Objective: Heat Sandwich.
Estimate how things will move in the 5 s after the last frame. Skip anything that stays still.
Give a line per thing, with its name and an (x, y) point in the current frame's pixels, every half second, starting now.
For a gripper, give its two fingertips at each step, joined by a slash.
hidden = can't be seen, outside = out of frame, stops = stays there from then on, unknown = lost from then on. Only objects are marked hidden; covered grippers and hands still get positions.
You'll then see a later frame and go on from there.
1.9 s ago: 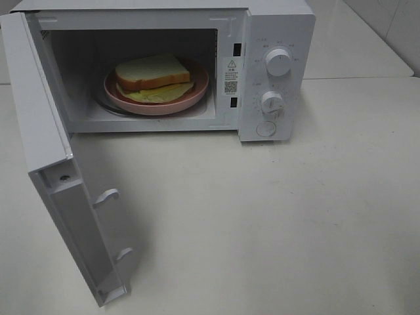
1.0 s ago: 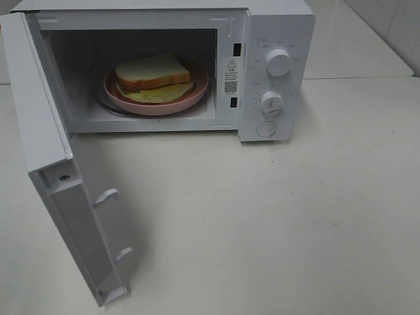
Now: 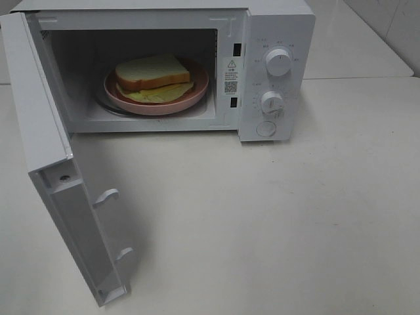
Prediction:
white microwave door: (62, 151) (62, 151) (62, 151) (62, 151) (62, 151) (62, 151) (62, 151) (62, 151) (62, 151) (62, 151) (89, 133)
left gripper: outside outside outside outside outside outside outside outside outside (24, 104)/(28, 108) (54, 97)/(58, 101)

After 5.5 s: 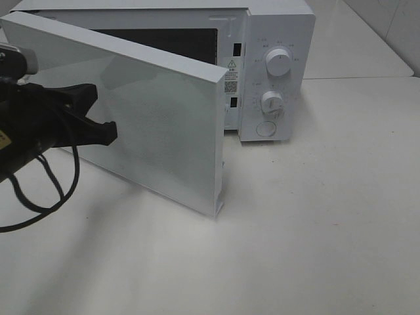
white microwave door: (123, 110) (133, 97) (135, 85) (135, 80) stops
left gripper: (91, 89)/(96, 93) (129, 73)/(135, 76) (153, 54)/(158, 56) (181, 51)/(187, 53) (192, 52)/(198, 54) (206, 72)/(211, 74) (220, 95)/(226, 99) (228, 142)/(232, 146) (186, 166)/(188, 172) (115, 164)/(113, 172) (72, 163)/(68, 173)

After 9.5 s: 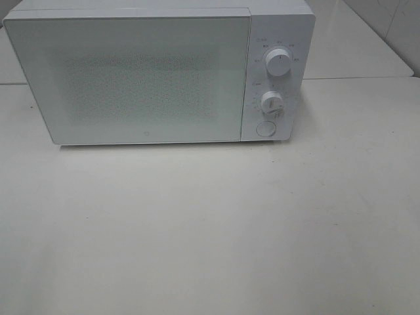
right gripper: outside outside (406, 91)/(408, 81) (377, 78)/(380, 68) (357, 87)/(363, 80) (326, 107)/(342, 105) (302, 114)/(326, 114) (284, 115)/(314, 115) (266, 111)/(300, 111) (257, 104)/(291, 104) (255, 102)/(289, 102)

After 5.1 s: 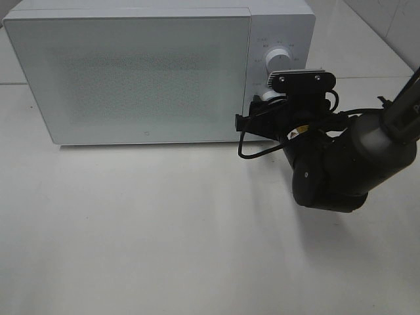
right gripper: (255, 102)/(289, 102) (253, 100)/(287, 101) (261, 101)/(282, 102) (262, 101)/(281, 103) (262, 100)/(281, 104) (265, 96)/(280, 109) (271, 93)/(274, 112) (276, 93)/(270, 112) (277, 94)/(269, 111) (278, 94)/(271, 114) (280, 95)/(273, 119)

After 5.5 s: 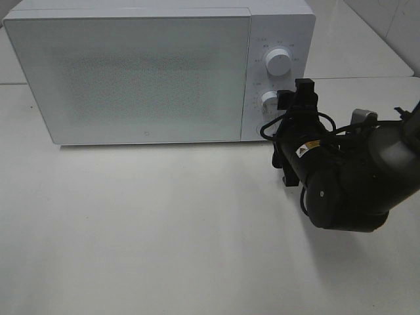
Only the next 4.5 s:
right gripper: (282, 95)/(275, 123) (277, 104)/(266, 128) (269, 121)/(257, 139) (249, 173)/(248, 171) (258, 222)/(257, 212) (321, 253)/(317, 243) outside outside outside outside

